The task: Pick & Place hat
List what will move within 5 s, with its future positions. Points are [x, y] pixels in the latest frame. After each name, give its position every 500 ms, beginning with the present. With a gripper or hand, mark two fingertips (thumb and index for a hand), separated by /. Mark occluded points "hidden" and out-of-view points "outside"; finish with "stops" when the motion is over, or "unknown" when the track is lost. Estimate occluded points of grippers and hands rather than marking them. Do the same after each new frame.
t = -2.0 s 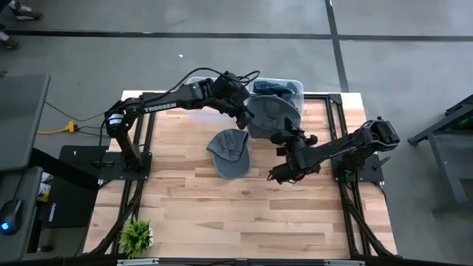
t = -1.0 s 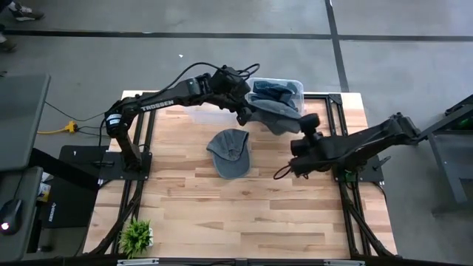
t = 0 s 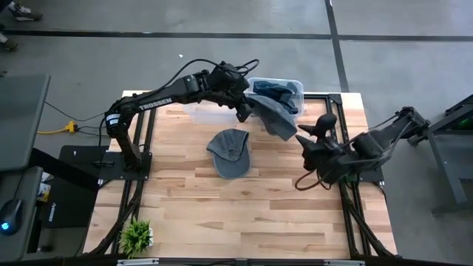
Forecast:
grey-blue baseball cap: [273, 117] [271, 113] [270, 110] [267, 108] [263, 106] [256, 103] [249, 104] [244, 100] [239, 96] [248, 89] [236, 81]
robot's left gripper: [254, 104]/[254, 104] [253, 96]/[253, 96] [252, 94]/[252, 94] [251, 95]/[251, 95] [247, 95]/[247, 95] [238, 91]/[238, 91] [227, 87]/[228, 88] [213, 78]/[216, 83] [199, 67]/[208, 80] [180, 72]/[190, 85] [175, 86]/[186, 98]
robot's right gripper: [297, 134]/[299, 126] [283, 130]/[286, 119] [273, 121]/[278, 112] [266, 116]/[275, 101] [268, 105]/[275, 93] [261, 100]/[261, 100] [252, 92]/[253, 91] [245, 86]/[245, 85] [240, 81]/[241, 80] [241, 74]/[241, 73] [230, 66]/[230, 66]

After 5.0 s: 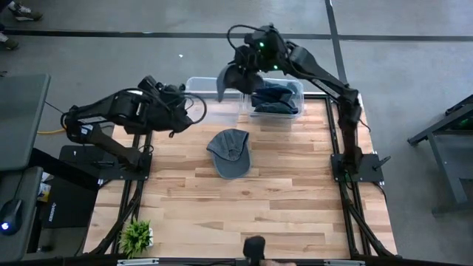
grey-blue baseball cap: [236, 81] [233, 84] [226, 86] [225, 90] [225, 95] [224, 98] [220, 95] [215, 95] stops
human hand: [260, 265]/[262, 260] outside outside outside outside [248, 239]/[249, 229] [246, 241]/[239, 229] [245, 249]/[236, 235] outside outside outside
robot's left gripper: [175, 86]/[186, 98] [175, 91]/[185, 102] [177, 91]/[188, 102] [178, 92]/[189, 103] [178, 93]/[189, 104] [180, 95]/[190, 106] [180, 96]/[190, 107] [180, 96]/[190, 108] [181, 100]/[191, 111] [195, 123]/[203, 133] [202, 139]/[209, 149]
robot's right gripper: [230, 66]/[230, 66] [228, 70]/[228, 69] [221, 74]/[221, 73] [214, 80]/[215, 79] [211, 80]/[211, 79] [220, 89]/[220, 89] [221, 87]/[220, 81] [217, 85]/[217, 75] [228, 105]/[227, 94] [260, 138]/[258, 130] [279, 159]/[277, 152]

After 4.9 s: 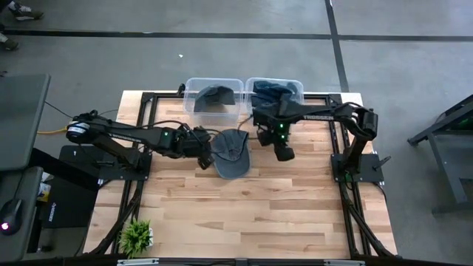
robot's left gripper: [203, 138]/[210, 148] [205, 144]/[212, 153] [199, 147]/[208, 153] [201, 146]/[210, 148] [202, 144]/[211, 145] [204, 145]/[214, 145] [207, 150]/[217, 150] [212, 150]/[221, 149] [215, 151]/[219, 151] stops
robot's right gripper: [277, 156]/[275, 148] [279, 165]/[277, 158] [266, 156]/[266, 148] [260, 147]/[261, 138] [257, 156]/[258, 147] [258, 161]/[259, 152] [254, 160]/[255, 151] stops

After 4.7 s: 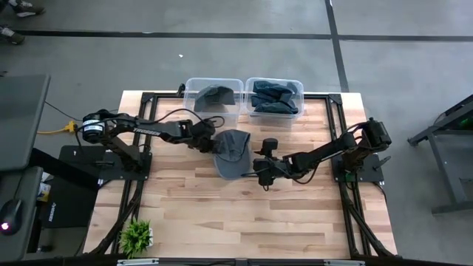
grey-blue baseball cap: [231, 154] [234, 154] [237, 154] [239, 153] [240, 150] [241, 149] [242, 148] [243, 149] [242, 146] [237, 143] [234, 128]
robot's left gripper: [218, 151]/[218, 151] [215, 149]/[215, 149] [220, 150]/[220, 150] [222, 150]/[222, 150] [221, 147]/[221, 147] [223, 146]/[223, 146] [224, 144]/[224, 144] [224, 145]/[224, 146] [222, 141]/[225, 149] [203, 115]/[212, 127] [191, 112]/[201, 123]
robot's right gripper: [253, 161]/[254, 153] [252, 163]/[253, 154] [250, 164]/[250, 153] [250, 146]/[251, 135] [250, 136]/[250, 126] [247, 133]/[247, 124] [240, 140]/[239, 132] [240, 136]/[239, 136] [240, 135]/[240, 135] [240, 138]/[240, 138] [242, 127]/[242, 127]

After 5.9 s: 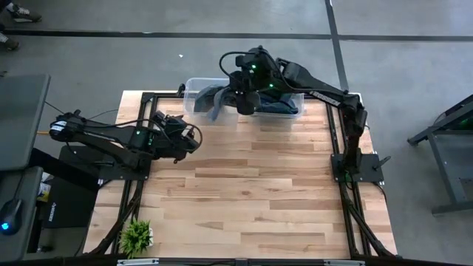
grey-blue baseball cap: [228, 101] [227, 98] [226, 95] [225, 93] stops
robot's left gripper: [184, 115]/[194, 124] [201, 90]/[211, 101] [208, 90]/[215, 103] [216, 88]/[224, 102] [220, 80]/[230, 93] [217, 76]/[227, 87] [215, 74]/[224, 84] [219, 80]/[219, 81] [216, 82]/[216, 82] [212, 82]/[212, 82] [210, 86]/[210, 86]
robot's right gripper: [225, 91]/[225, 91] [225, 87]/[225, 87] [228, 81]/[228, 81] [226, 78]/[226, 78] [226, 79]/[226, 79] [227, 80]/[227, 80] [225, 83]/[225, 83] [226, 84]/[226, 84] [231, 85]/[232, 77] [259, 72]/[262, 60] [275, 77]/[278, 65]

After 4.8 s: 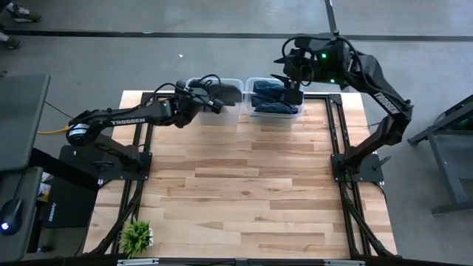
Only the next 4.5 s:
grey-blue baseball cap: [221, 94] [225, 91] [228, 90] [226, 91] [221, 93] [217, 94] [214, 94] [211, 95] stops
robot's left gripper: [208, 84]/[208, 84] [214, 81]/[214, 81] [217, 75]/[217, 75] [216, 80]/[216, 80] [201, 88]/[201, 88] [198, 88]/[199, 88] [191, 85]/[203, 89] [189, 85]/[202, 91] [192, 77]/[205, 86] [198, 92]/[207, 101]
robot's right gripper: [271, 75]/[273, 63] [276, 78]/[278, 67] [275, 85]/[277, 74] [279, 82]/[282, 72] [280, 82]/[282, 71] [279, 83]/[282, 72] [282, 87]/[284, 76] [288, 83]/[292, 73] [293, 85]/[297, 75] [310, 101]/[314, 91]

